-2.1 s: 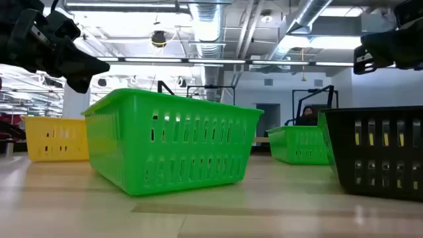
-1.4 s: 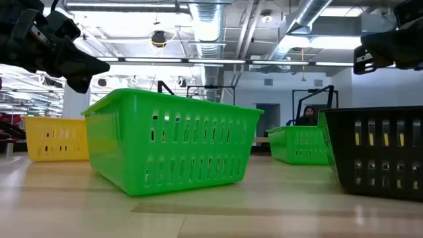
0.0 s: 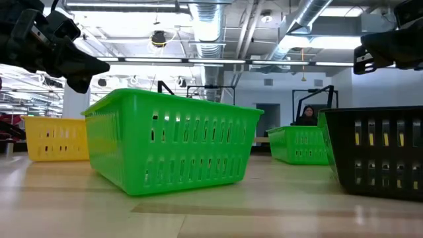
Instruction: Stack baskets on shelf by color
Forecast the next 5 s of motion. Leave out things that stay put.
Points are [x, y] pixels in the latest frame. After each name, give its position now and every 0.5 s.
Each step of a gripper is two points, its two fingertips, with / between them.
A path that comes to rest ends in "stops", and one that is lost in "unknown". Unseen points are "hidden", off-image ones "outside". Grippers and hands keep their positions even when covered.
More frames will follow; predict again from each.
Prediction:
robot's left gripper: [108, 69]/[108, 69] [107, 67]/[107, 67] [116, 70]/[116, 70] [118, 38]/[118, 38] [112, 2]/[112, 2] outside outside outside outside outside outside
robot's right gripper: [364, 43]/[360, 45] [364, 43]/[360, 45] [363, 10]/[359, 13] outside outside outside [339, 21]/[340, 27] [282, 89]/[281, 91] [283, 116]/[279, 117] [292, 132]/[289, 134] [289, 138]/[286, 139]

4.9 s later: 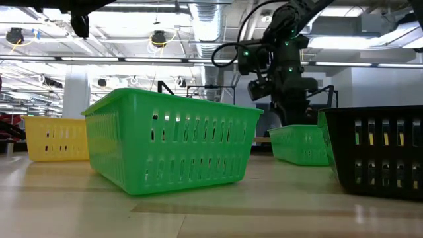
green plastic basket: [311, 145] [307, 137] [286, 90] [274, 77] [276, 104] [282, 122] [287, 125] [284, 126] stops
robot's left gripper: outside outside outside outside [119, 9]/[119, 9] [119, 9]/[119, 9] [119, 13]/[119, 13] [119, 13]/[119, 13] [119, 20]/[119, 20] [121, 55]/[123, 52] [125, 53]/[125, 46]
robot's right gripper: [292, 138]/[288, 139] [292, 136]/[292, 136] [275, 55]/[275, 55] [265, 57]/[265, 57] [271, 96]/[271, 96] [275, 110]/[275, 110] [278, 118]/[278, 118] [270, 119]/[269, 120] [255, 90]/[254, 90] outside outside

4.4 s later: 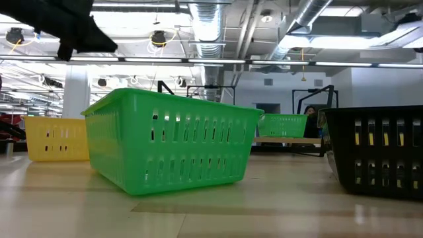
yellow plastic basket: [66, 139] [66, 139] [66, 139] [66, 139] [66, 139] [66, 139] [66, 139] [63, 138] [74, 131] [154, 83] [224, 19]
robot's left gripper: [117, 52]/[119, 50] [123, 58]/[123, 50] [126, 61]/[123, 58] [103, 99]/[96, 98] [124, 106]/[116, 106] [122, 106]/[104, 104] [112, 121]/[93, 120] [112, 135]/[93, 135] [94, 143]/[93, 143] [176, 69]/[176, 69] [220, 14]/[220, 14]

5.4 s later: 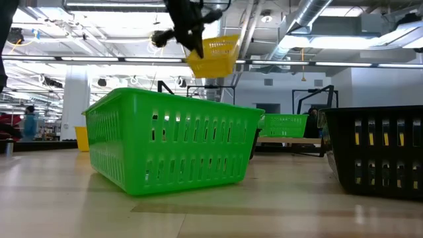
green plastic basket: [282, 126] [282, 126] [282, 126] [282, 126] [282, 126] [282, 126] [282, 126] [282, 126] [283, 126] [288, 126] [291, 126]
yellow plastic basket: [213, 56] [207, 83] [204, 99] [200, 78] [211, 43] [223, 73] [231, 99] [227, 111] [231, 122] [235, 124] [239, 125]
robot's left gripper: [202, 60]/[202, 60] [194, 89]/[194, 89] [187, 107]/[187, 107] [188, 82]/[188, 82] [199, 50]/[199, 50] [223, 78]/[223, 78] [216, 99]/[216, 99] [216, 111]/[216, 111] [220, 126]/[220, 126] [223, 121]/[228, 119] [230, 81]/[238, 73]

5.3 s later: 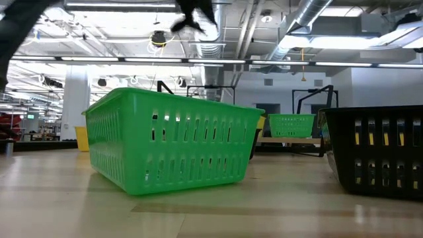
green plastic basket: [171, 141] [171, 141] [171, 141] [171, 141] [173, 140] [180, 136] [179, 138] [173, 142] stops
robot's left gripper: [211, 34]/[218, 27] outside outside stops
robot's right gripper: outside outside [305, 0]/[304, 10] [266, 38]/[265, 49] [240, 67]/[245, 86] [203, 89]/[214, 110] [174, 118]/[188, 137] [173, 44]/[183, 73] [263, 81]/[268, 98] [219, 97]/[240, 106] [220, 99]/[244, 107]

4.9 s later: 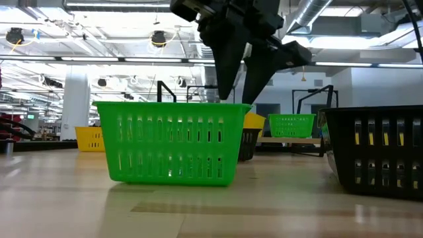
green plastic basket: [172, 143] [172, 143] [174, 143] [201, 93] [228, 42] [253, 34] [279, 50] [318, 45] [311, 54] [291, 76] [287, 93]
robot's right gripper: [223, 99]/[247, 107] [224, 118]/[249, 125] [219, 129]/[237, 135] [212, 114]/[213, 114] [209, 5]/[209, 5] [273, 15]/[273, 15] [282, 38]/[282, 38] [325, 11]/[325, 11] [311, 37]/[311, 37] [301, 64]/[301, 64] [299, 80]/[299, 80]

